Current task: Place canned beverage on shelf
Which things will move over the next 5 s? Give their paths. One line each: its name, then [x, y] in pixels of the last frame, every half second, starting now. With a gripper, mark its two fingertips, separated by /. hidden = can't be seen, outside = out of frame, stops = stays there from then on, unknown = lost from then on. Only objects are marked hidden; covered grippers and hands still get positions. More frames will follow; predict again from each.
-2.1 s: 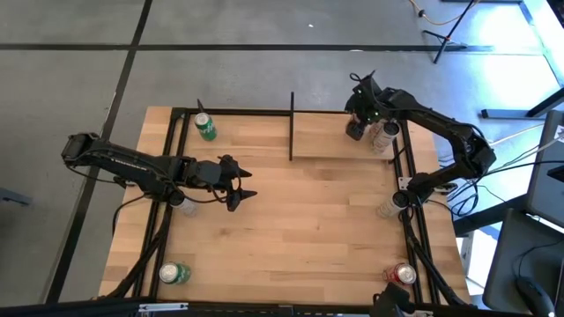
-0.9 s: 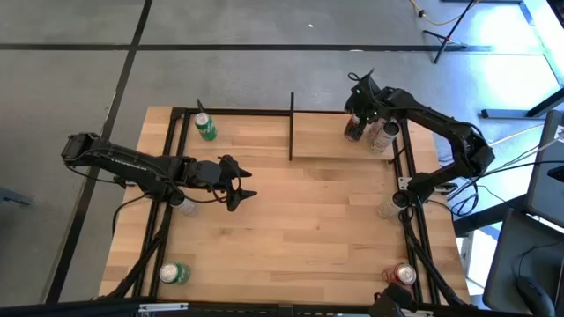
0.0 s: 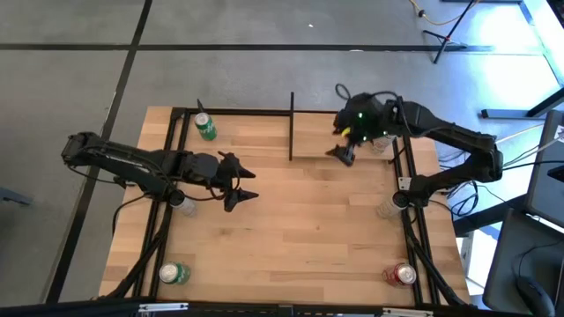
red soda can: [399, 274] [399, 274] [399, 274] [399, 274] [399, 274] [399, 274] [399, 274] [399, 274] [387, 266] [352, 232] [342, 213]
robot's left gripper: [256, 177]/[258, 194] [247, 181]/[248, 199] [246, 181]/[247, 200] [247, 179]/[248, 198] stops
robot's right gripper: [327, 153]/[333, 135] [345, 196]/[353, 179] [372, 199]/[385, 182] [383, 196]/[398, 183] [380, 199]/[395, 186] [377, 247]/[389, 232] [397, 280]/[411, 264] [397, 281]/[412, 264] [399, 280]/[407, 268] [351, 240]/[364, 234] [339, 219]/[355, 211]

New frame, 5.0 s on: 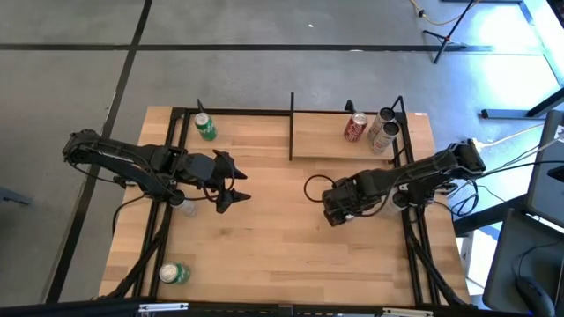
red soda can: [342, 213] [339, 217] [339, 216] [339, 216] [339, 216] [338, 216] [334, 216] [333, 216] [332, 214] [330, 209] [327, 206]
robot's left gripper: [247, 179]/[250, 196] [248, 178]/[251, 196] [263, 189]/[267, 206] [305, 201]/[311, 219] [315, 204]/[322, 221] [321, 211]/[327, 227] [314, 202]/[323, 216] [313, 206]/[321, 221] [320, 209]/[327, 224] [309, 198]/[318, 212] [316, 207]/[323, 223]
robot's right gripper: [339, 219]/[355, 211] [333, 219]/[349, 207] [342, 214]/[351, 195] [363, 223]/[364, 201] [363, 221]/[364, 200] [348, 214]/[350, 194] [347, 221]/[349, 201] [357, 214]/[358, 193] [340, 213]/[343, 193] [342, 222]/[344, 202] [342, 204]/[346, 183]

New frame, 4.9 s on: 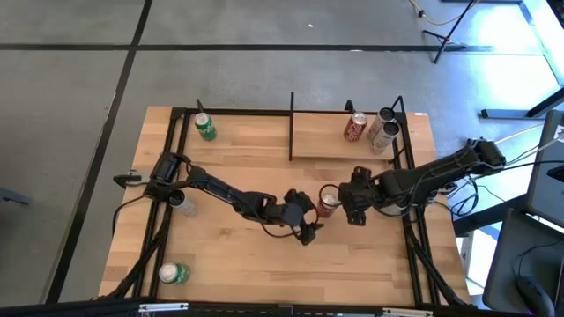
red soda can: [328, 205] [325, 204] [321, 202] [318, 198] [314, 195] [314, 194] [313, 195] [310, 198] [309, 198] [309, 197] [316, 191]
robot's left gripper: [315, 207]/[323, 223] [315, 200]/[323, 215] [307, 194]/[316, 209] [307, 200]/[315, 216] [300, 187]/[309, 202] [295, 194]/[303, 210] [298, 185]/[307, 201] [284, 185]/[293, 201] [262, 197]/[268, 214] [248, 205]/[253, 222] [249, 205]/[253, 222]
robot's right gripper: [345, 207]/[348, 187] [334, 199]/[338, 179] [337, 215]/[338, 196] [335, 195]/[340, 175] [327, 202]/[331, 183] [333, 188]/[336, 168] [320, 187]/[324, 167] [325, 204]/[327, 184] [316, 203]/[321, 183] [306, 204]/[313, 186] [308, 202]/[313, 188]

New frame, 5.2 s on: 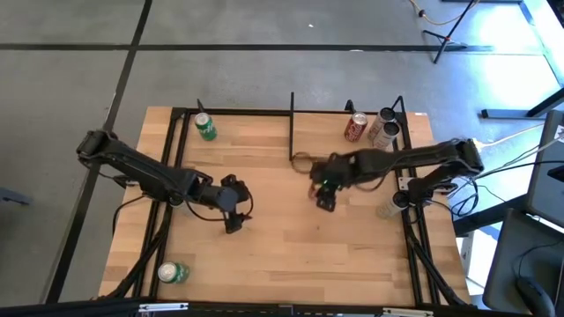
red soda can: [321, 187] [342, 158] [356, 140] stops
green soda can: [205, 127] [205, 127] [205, 127] [205, 127] [205, 127] [205, 127] [205, 127] [205, 127] [205, 127] [207, 128] [227, 146]
robot's left gripper: [249, 200]/[252, 217] [250, 189]/[254, 206] [251, 184]/[256, 201] [251, 184]/[256, 201] [251, 188]/[255, 205] [253, 173]/[259, 189] [211, 108]/[229, 112] [197, 113]/[214, 115] [194, 117]/[211, 120] [198, 125]/[211, 127] [217, 135]/[229, 139]
robot's right gripper: [316, 194]/[321, 180] [348, 149]/[354, 136] [355, 145]/[360, 133] [355, 144]/[361, 132] [358, 140]/[367, 123] [349, 139]/[356, 123] [340, 151]/[342, 132] [340, 156]/[342, 137] stops

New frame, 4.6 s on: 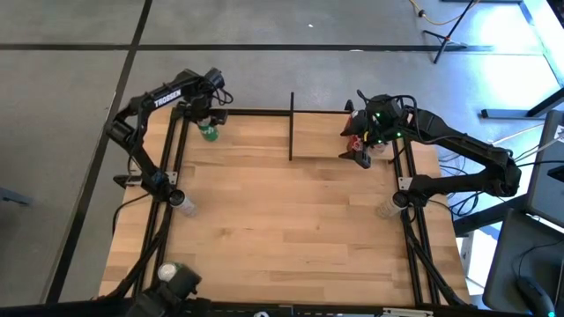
green soda can: [207, 128] [232, 151] [253, 172] [273, 193] [279, 201] [277, 203] [273, 200] [272, 199] [272, 198] [279, 193] [291, 186]
robot's left gripper: [200, 125]/[213, 128] [221, 141]/[234, 146] [250, 165]/[259, 172] [267, 182]/[275, 192] [271, 191]/[278, 202] [266, 188]/[274, 203] [264, 188]/[273, 205] [236, 184]/[244, 203] [222, 191]/[234, 207] [224, 192]/[236, 208] [223, 196]/[234, 212]
robot's right gripper: [339, 155]/[341, 136] [339, 155]/[341, 136] [336, 166]/[338, 145] [334, 176]/[339, 157] [332, 185]/[339, 166] [328, 188]/[334, 170] [320, 189]/[326, 170] [289, 204]/[291, 183] [266, 204]/[271, 184] [265, 203]/[272, 184] [269, 197]/[272, 186]

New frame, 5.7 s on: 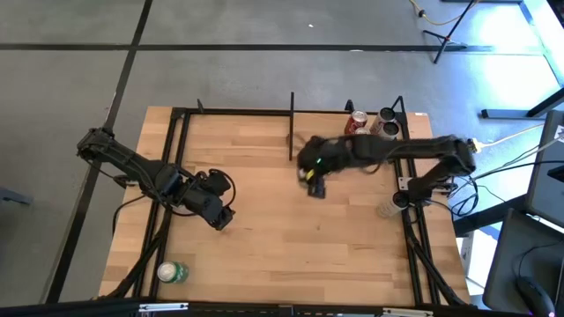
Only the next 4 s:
green soda can: [308, 175] [329, 129] [337, 125] stops
robot's left gripper: [224, 196]/[234, 212] [224, 194]/[235, 210] [225, 191]/[237, 207] [226, 188]/[238, 203] [226, 188]/[238, 203] [226, 188]/[238, 203] [243, 185]/[253, 201] [230, 222]/[232, 244] [175, 260]/[177, 284]
robot's right gripper: [299, 178]/[300, 166] [322, 130]/[325, 118] [331, 122]/[334, 112] [330, 124]/[332, 114] [329, 125]/[332, 114] [331, 125]/[336, 109] [320, 137]/[321, 119] [313, 198]/[309, 175] [312, 201]/[312, 180]

